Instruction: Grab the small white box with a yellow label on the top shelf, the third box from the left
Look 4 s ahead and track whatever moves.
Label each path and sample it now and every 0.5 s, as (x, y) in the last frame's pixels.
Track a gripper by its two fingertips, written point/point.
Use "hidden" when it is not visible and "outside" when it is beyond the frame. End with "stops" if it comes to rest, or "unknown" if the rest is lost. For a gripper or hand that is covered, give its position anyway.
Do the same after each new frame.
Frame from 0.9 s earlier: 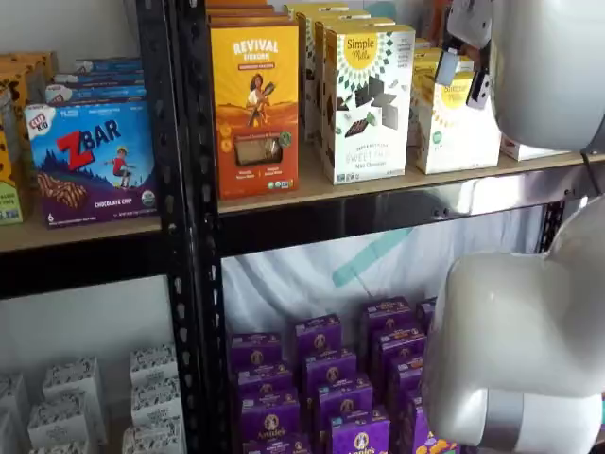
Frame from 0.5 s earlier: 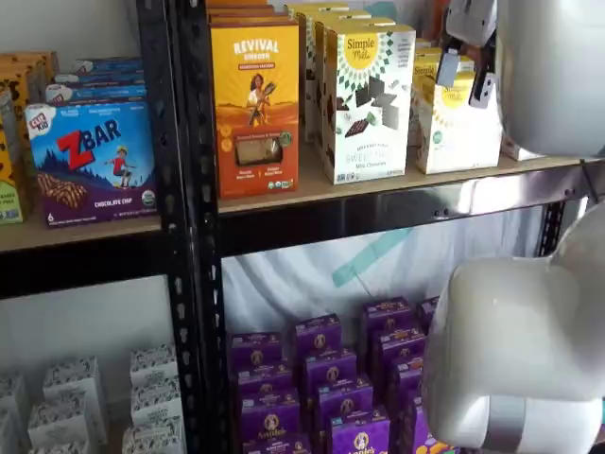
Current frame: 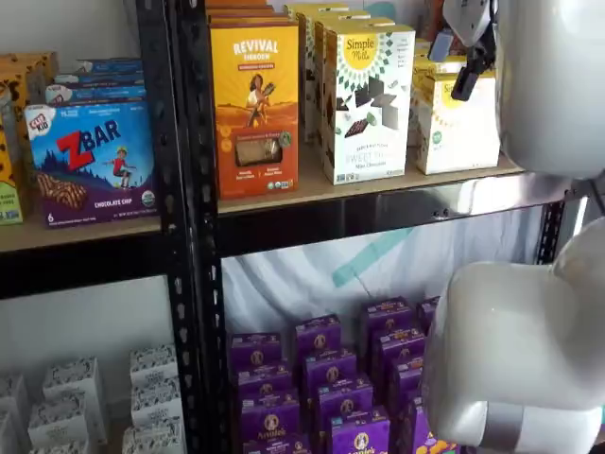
small white box with yellow label: (459, 123) (459, 123) (459, 123) (459, 123) (459, 123) (460, 123) (463, 124) (467, 127) (470, 129)
robot gripper: (436, 60)/(459, 98) (436, 69)/(461, 104) (437, 77)/(463, 110) (438, 82)/(462, 115) (438, 85)/(460, 118) (441, 90)/(458, 117) (445, 96)/(457, 118) (450, 97)/(461, 119) (454, 98)/(466, 121)

